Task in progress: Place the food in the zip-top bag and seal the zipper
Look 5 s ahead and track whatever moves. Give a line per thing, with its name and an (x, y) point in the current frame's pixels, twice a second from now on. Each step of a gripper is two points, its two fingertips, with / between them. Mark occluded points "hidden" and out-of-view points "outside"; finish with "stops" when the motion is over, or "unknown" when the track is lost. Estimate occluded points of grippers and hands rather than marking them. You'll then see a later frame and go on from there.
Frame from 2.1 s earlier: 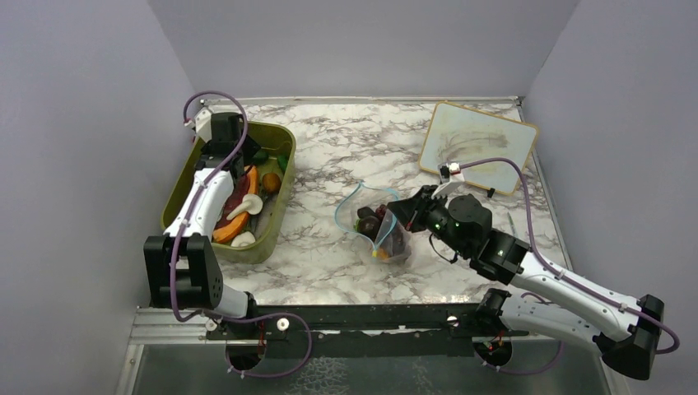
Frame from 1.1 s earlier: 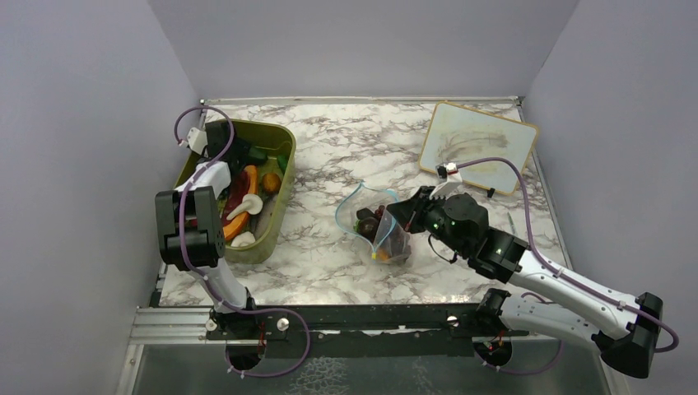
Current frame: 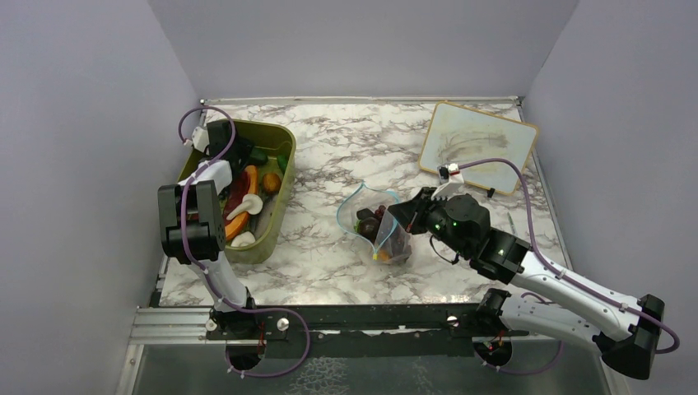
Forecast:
green avocado: (255, 156) (254, 156) (250, 157) (247, 161) (269, 161) (311, 167) (343, 192) (369, 218) (378, 226) (387, 234) (390, 238)
robot's left gripper: (241, 161)/(248, 146) (241, 161)/(248, 147) (234, 161)/(241, 147) (227, 169)/(237, 155) (255, 152)/(270, 145) (305, 153)/(318, 156) (344, 187)/(352, 197) (364, 207)/(373, 217) (362, 204)/(376, 217) (356, 191)/(373, 204) (312, 156)/(340, 167)

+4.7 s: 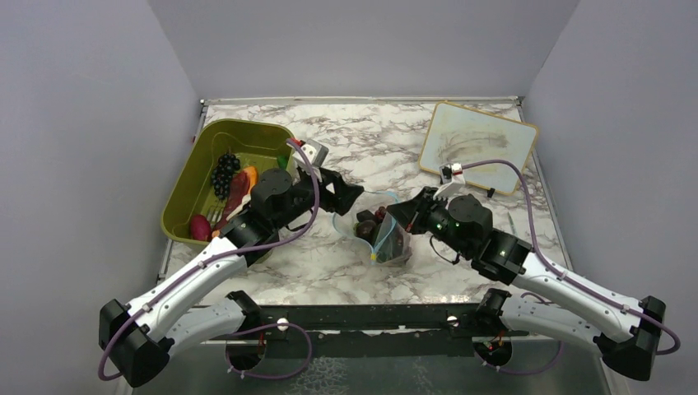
robot's left gripper: (342, 174)/(363, 187) (292, 139)/(323, 149) (244, 145)/(268, 150) (223, 149)/(242, 153) (219, 156)/(236, 159) (223, 154)/(235, 155) (222, 155)/(235, 156) (221, 158)/(235, 160) (228, 158)/(232, 158) (228, 158)/(229, 158) (225, 149)/(226, 149)

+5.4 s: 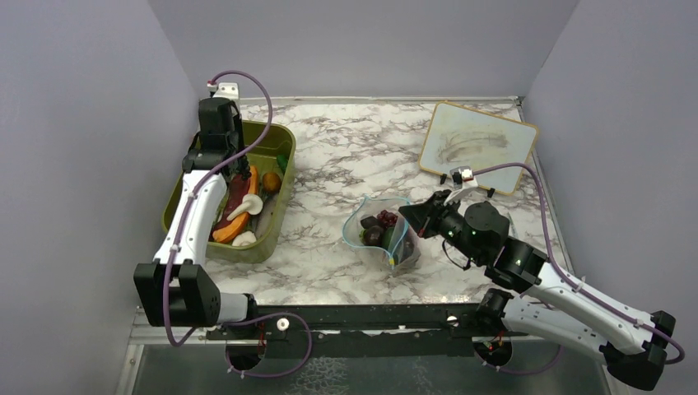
clear zip-top bag with blue zipper: (382, 234) (380, 234) (378, 233) (374, 231) (371, 225) (369, 222) (370, 222) (371, 222) stops
green avocado: (394, 242) (392, 242) (390, 243) (387, 241) (384, 237) stops
bunch of black grapes: (241, 163) (254, 151) (286, 141) (331, 158) (358, 182) (364, 201) (363, 206) (362, 212) stops
robot's left gripper: (230, 136)/(231, 136) (240, 126)/(241, 126) (283, 118)/(283, 118) (324, 139)/(324, 139) (359, 161)/(359, 161) (365, 181)/(365, 181) (362, 197)/(362, 197) (361, 204)/(362, 205) (347, 184)/(359, 195) (338, 202)/(349, 213) (345, 211)/(345, 211)
robot's right gripper: (401, 207)/(402, 207) (396, 207)/(397, 207) (389, 207)/(390, 207) (383, 202)/(384, 202) (382, 197)/(383, 197) (383, 195)/(384, 196) (387, 192)/(388, 192) (384, 194)/(385, 194) stops

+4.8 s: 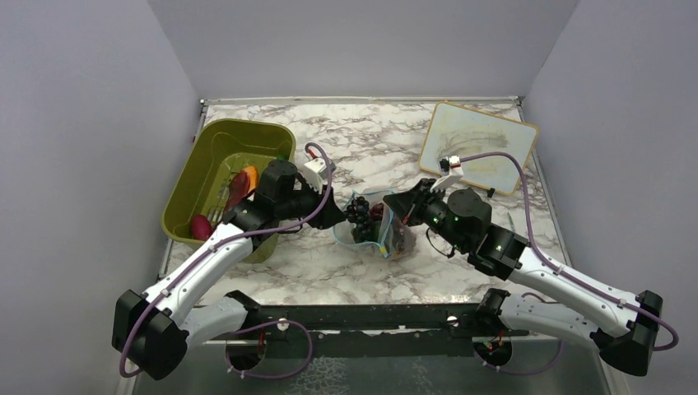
clear zip-top bag with blue zipper: (376, 224) (375, 220) (372, 216) (373, 210) (381, 206) (387, 204) (391, 207) (392, 207) (394, 207) (401, 213) (404, 222)
bunch of black grapes: (362, 217) (366, 213) (370, 208) (374, 203) (378, 201) (383, 201) (388, 203) (388, 203) (389, 204) (396, 209) (403, 222)
small orange fruit: (395, 250) (385, 247) (371, 245) (361, 239) (362, 225) (364, 217) (368, 218) (368, 218) (370, 218) (372, 217) (375, 215)
robot's left gripper: (341, 213)/(346, 217) (351, 200)/(351, 200) (354, 191)/(354, 191) (362, 176)/(362, 176) (378, 166)/(381, 169) (348, 171)/(357, 191) (351, 215)/(356, 232) (363, 233)/(366, 253) (372, 233)/(375, 246) (372, 232)/(372, 232) (372, 231)/(372, 231)
robot's right gripper: (385, 196)/(386, 196) (390, 198)/(391, 198) (393, 198)/(394, 198) (393, 200)/(394, 200) (387, 207)/(388, 208) (404, 204)/(405, 205) (404, 204)/(404, 205) (403, 204)/(403, 205) (404, 205)/(404, 206) (408, 207)/(410, 211) (408, 216)/(422, 209)

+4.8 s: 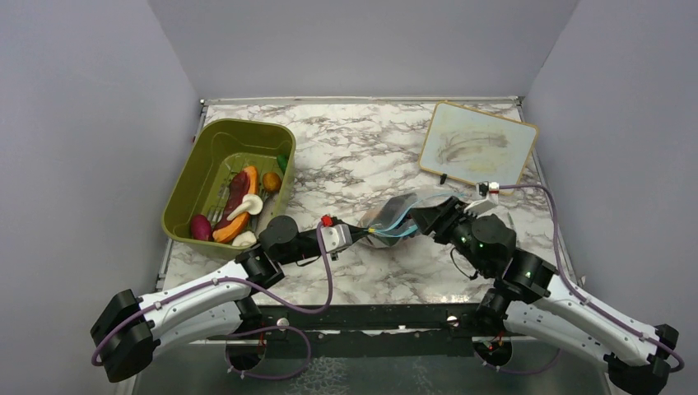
clear zip-top bag with blue zipper: (405, 217) (403, 229) (405, 238) (408, 241) (404, 241) (397, 241) (391, 238) (393, 239) (394, 240) (394, 239) (387, 244)
green avocado: (387, 229) (391, 235) (393, 238) (394, 239) (389, 241) (381, 244) (375, 247) (377, 247) (377, 247) (376, 246) (368, 247)
bunch of black grapes: (400, 214) (405, 232) (408, 244) (409, 247) (407, 247) (402, 247) (400, 241) (403, 243) (404, 244) (404, 244) (398, 251)
small orange fruit: (373, 216) (377, 214) (378, 212) (377, 212) (376, 214) (373, 218) (367, 226) (367, 224) (368, 223) (368, 223) (365, 228)
robot's left gripper: (372, 231)/(372, 231) (373, 229)/(373, 229) (374, 229)/(374, 229) (374, 228)/(374, 228) (374, 228)/(374, 228) (370, 226)/(370, 226) (368, 219)/(371, 238) (372, 234)/(371, 253) (373, 241)/(373, 247) (371, 238)/(371, 238) (362, 231)/(362, 231)
robot's right gripper: (411, 209)/(422, 213) (396, 226)/(407, 207) (374, 237)/(378, 219) (372, 230)/(374, 222) (372, 226)/(372, 224) (383, 231)/(383, 229) (383, 238)/(383, 236) (379, 241)/(379, 239) (378, 243)/(378, 241) (376, 241)/(376, 239) (381, 236)/(382, 234)

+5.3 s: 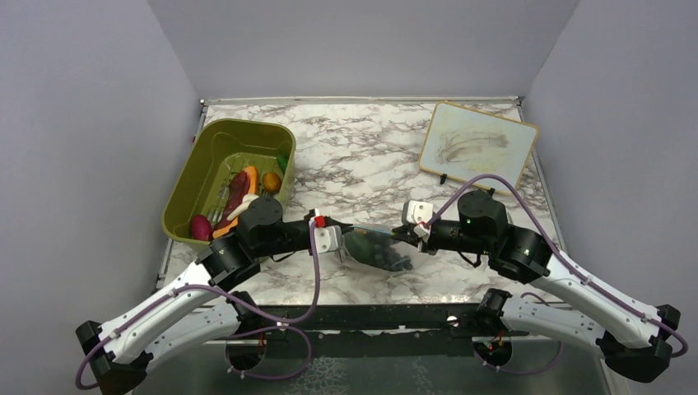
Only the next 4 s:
clear zip-top bag with blue zipper: (381, 248) (378, 245) (380, 242) (380, 251) (377, 276) (367, 251) (364, 234) (366, 224) (367, 214)
green avocado: (361, 248) (356, 243) (353, 239) (352, 248) (354, 275) (349, 248) (346, 231) (347, 217) (348, 204)
bunch of black grapes: (393, 258) (389, 256) (388, 251) (390, 262) (394, 290) (385, 260) (381, 244) (381, 233) (381, 222)
small orange fruit: (363, 234) (361, 229) (361, 226) (365, 249) (375, 308) (364, 286) (363, 269) (364, 255) (366, 241)
robot's left gripper: (353, 225)/(353, 225) (345, 218)/(345, 218) (333, 213)/(333, 214) (336, 222)/(336, 222) (345, 232)/(346, 233) (337, 200)/(338, 201) (335, 180)/(336, 181) (324, 162)/(348, 177) (295, 154)/(329, 170)
robot's right gripper: (393, 233)/(393, 230) (413, 228)/(414, 226) (437, 223)/(438, 221) (441, 238)/(441, 236) (433, 247)/(433, 245) (409, 209)/(410, 207) (409, 185)/(411, 181) (397, 193)/(423, 165) (382, 190)/(412, 175)

